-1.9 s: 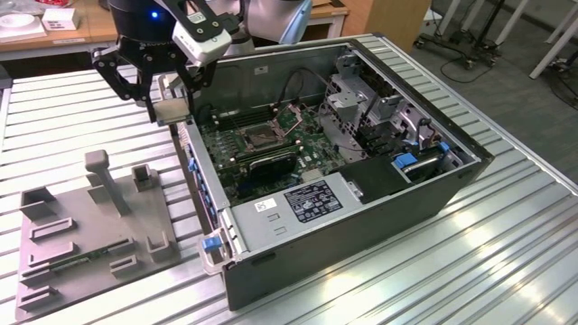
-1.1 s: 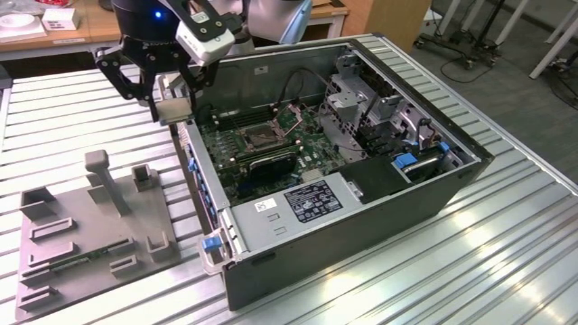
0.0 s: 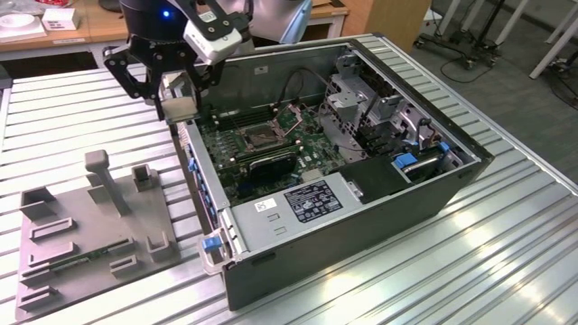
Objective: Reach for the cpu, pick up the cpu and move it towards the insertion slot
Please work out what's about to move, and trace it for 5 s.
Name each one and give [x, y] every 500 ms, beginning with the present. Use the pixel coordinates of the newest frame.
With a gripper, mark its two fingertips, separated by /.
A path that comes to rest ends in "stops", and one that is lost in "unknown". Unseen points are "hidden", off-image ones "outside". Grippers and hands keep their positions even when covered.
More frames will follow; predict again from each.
silver square CPU: [180, 108] [182, 108] [185, 107] [188, 107] [191, 106] [194, 106] [195, 105] [197, 105] [199, 104] [201, 104] [205, 102]
black robot gripper: [162, 118]/[200, 109] [164, 118]/[202, 109] [167, 117]/[205, 108] [171, 116]/[208, 108] [174, 115]/[211, 107] [176, 115]/[214, 106] [178, 114]/[215, 106] [180, 114]/[217, 106] [182, 114]/[219, 106] [184, 113]/[221, 105] [188, 112]/[224, 104]

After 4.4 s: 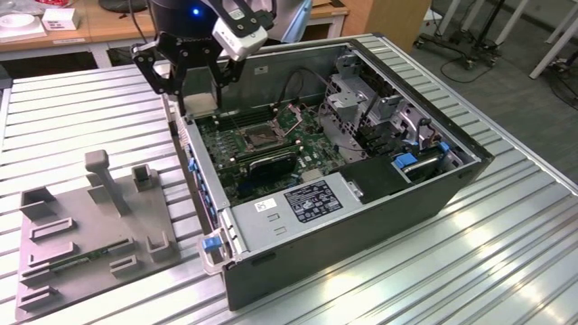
silver square CPU: [201, 104] [204, 103] [208, 102] [212, 100] [216, 99] [220, 97] [223, 96] [226, 94] [229, 92] [232, 90] [234, 88]
black robot gripper: [183, 114]/[220, 106] [188, 112]/[224, 104] [192, 111]/[227, 103] [196, 110]/[231, 102] [200, 108]/[234, 101] [204, 106]/[238, 99] [207, 104]/[241, 98] [210, 102]/[244, 96] [213, 100]/[246, 94] [216, 98]/[249, 92] [219, 96]/[251, 90]

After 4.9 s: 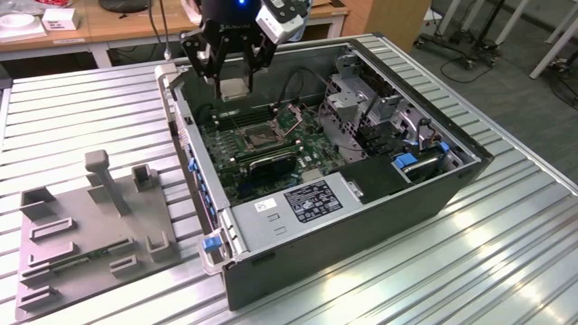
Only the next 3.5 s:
silver square CPU: [234, 88] [235, 86] [236, 83] [236, 81] [239, 79] [241, 77] [246, 76] [248, 75]
black robot gripper: [219, 97]/[251, 90] [220, 94]/[252, 88] [221, 92]/[253, 85] [222, 89]/[254, 83] [224, 87]/[255, 80] [227, 85]/[257, 79] [231, 83]/[261, 77] [234, 82]/[264, 77]

